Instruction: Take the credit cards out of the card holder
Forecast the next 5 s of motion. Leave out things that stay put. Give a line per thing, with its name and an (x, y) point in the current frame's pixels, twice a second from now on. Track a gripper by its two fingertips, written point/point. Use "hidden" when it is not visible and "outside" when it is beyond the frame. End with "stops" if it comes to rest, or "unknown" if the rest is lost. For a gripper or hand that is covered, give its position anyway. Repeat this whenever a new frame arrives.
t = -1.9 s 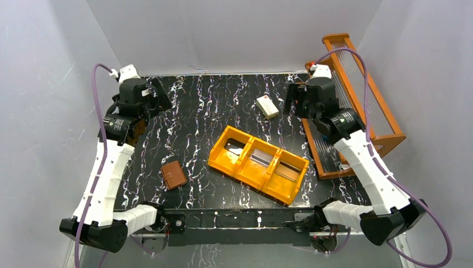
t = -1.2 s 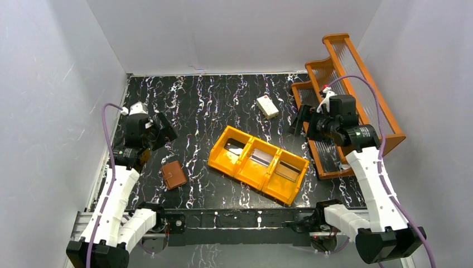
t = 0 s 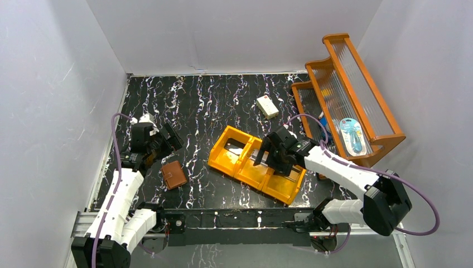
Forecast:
yellow three-compartment bin: (257, 164) (249, 157) (237, 140) (234, 136) stops
robot's right gripper: (255, 164)/(274, 173) (246, 157)/(265, 165) (233, 140)/(252, 142) (240, 133)/(260, 130) (237, 137)/(257, 140) (238, 147)/(257, 149) (236, 152)/(254, 152) (237, 151)/(251, 147) (238, 150)/(249, 142) (242, 142)/(255, 137) (241, 133)/(253, 134)

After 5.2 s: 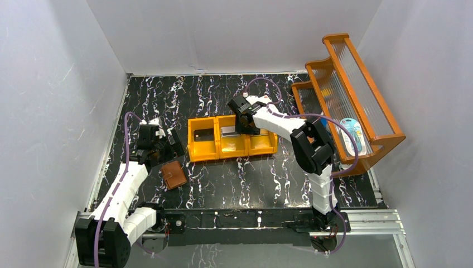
brown leather card holder: (174, 175) (174, 175) (174, 175) (174, 175) (179, 174) (190, 179) (204, 186) (206, 186) (212, 184) (227, 178) (250, 171)
robot's left gripper: (167, 157)/(185, 150) (167, 157)/(185, 150) (167, 158)/(185, 150) (164, 161)/(183, 152) (163, 174)/(180, 162) (175, 172)/(186, 164) (197, 180)/(207, 174) (201, 180)/(211, 174) (201, 181)/(211, 174) (199, 181)/(212, 173) (191, 166)/(208, 156)
robot's right gripper: (241, 133)/(254, 133) (240, 120)/(253, 123) (244, 119)/(255, 124) (243, 119)/(257, 124) (242, 123)/(259, 128) (243, 154)/(260, 157) (235, 168)/(249, 172) (218, 181)/(230, 184) (211, 182)/(222, 185) (212, 188)/(214, 189) (239, 180)/(242, 181)

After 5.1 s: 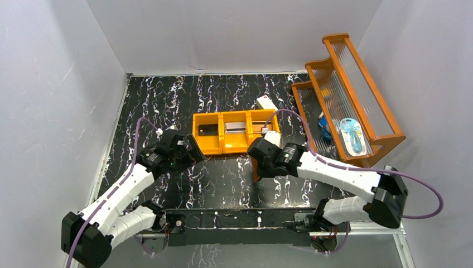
brown leather card holder: (256, 169) (249, 182) (245, 183) (244, 183) (241, 184) stops
robot's left gripper: (187, 168)/(205, 158) (181, 168)/(199, 157) (184, 168)/(202, 158) (194, 166)/(210, 156) (206, 176)/(220, 169) (206, 176)/(220, 170) (205, 174)/(219, 168) (204, 176)/(219, 170) (207, 174)/(219, 169) (207, 175)/(217, 169) (205, 175)/(215, 169)
robot's right gripper: (259, 174)/(261, 174) (242, 188)/(252, 185) (234, 176)/(249, 175) (244, 177)/(257, 179) (239, 183)/(251, 185) (245, 132)/(263, 136) (238, 143)/(255, 146) (238, 136)/(255, 138) (244, 149)/(258, 150) (233, 181)/(246, 180) (236, 181)/(246, 181)

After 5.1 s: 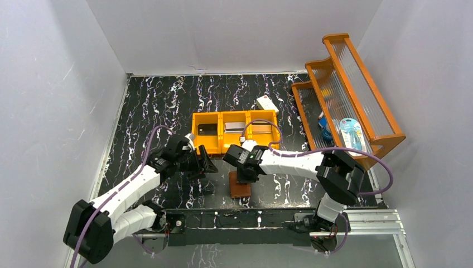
brown leather card holder: (239, 184) (239, 184) (239, 184) (239, 184) (239, 184) (239, 184) (234, 183) (228, 182) stops
robot's left gripper: (207, 175)/(218, 171) (217, 182)/(229, 180) (229, 184)/(240, 184) (228, 187)/(240, 187) (227, 187)/(239, 188) (224, 186)/(236, 186) (198, 162)/(215, 156) (181, 167)/(201, 160) (196, 167)/(213, 161) (217, 171)/(232, 169) (216, 170)/(232, 168)
robot's right gripper: (241, 182)/(246, 182) (242, 182)/(245, 182) (247, 182)/(248, 183) (252, 181)/(256, 182) (254, 184)/(258, 185) (252, 183)/(253, 183) (243, 177)/(244, 177) (226, 175)/(226, 175) (248, 176)/(249, 177) (254, 184)/(254, 185) (252, 183)/(253, 184)

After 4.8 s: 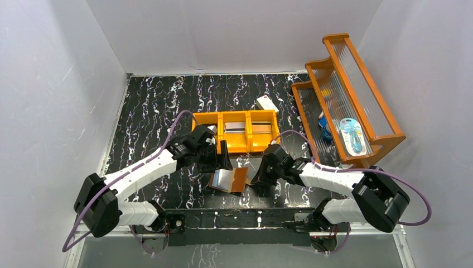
robot's left gripper: (217, 170)/(232, 168) (217, 173)/(233, 171) (216, 177)/(232, 176) (216, 181)/(231, 181) (226, 178)/(239, 177) (240, 182)/(248, 183) (237, 187)/(242, 187) (236, 187)/(241, 187) (222, 177)/(231, 178) (218, 181)/(228, 182) (217, 183)/(228, 184)
robot's right gripper: (252, 182)/(253, 183) (252, 183)/(253, 183) (252, 183)/(252, 183) (251, 183)/(252, 183) (251, 183)/(252, 183) (249, 179)/(254, 180) (246, 169)/(247, 170) (240, 175)/(241, 176) stops

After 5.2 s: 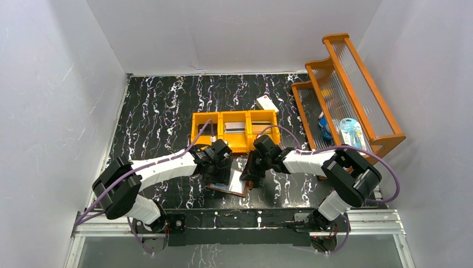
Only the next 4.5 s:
robot's left gripper: (217, 182)/(228, 183) (218, 180)/(228, 181) (226, 183)/(236, 184) (230, 184)/(240, 185) (229, 185)/(238, 186) (227, 185)/(235, 186) (222, 178)/(232, 179) (215, 178)/(226, 179) (220, 182)/(230, 183) (225, 184)/(234, 185)
robot's right gripper: (240, 178)/(242, 179) (240, 178)/(242, 179) (240, 178)/(241, 179) (237, 177)/(242, 178) (232, 175)/(242, 179) (231, 175)/(240, 177) (233, 176)/(239, 177) (232, 176)/(238, 177) stops

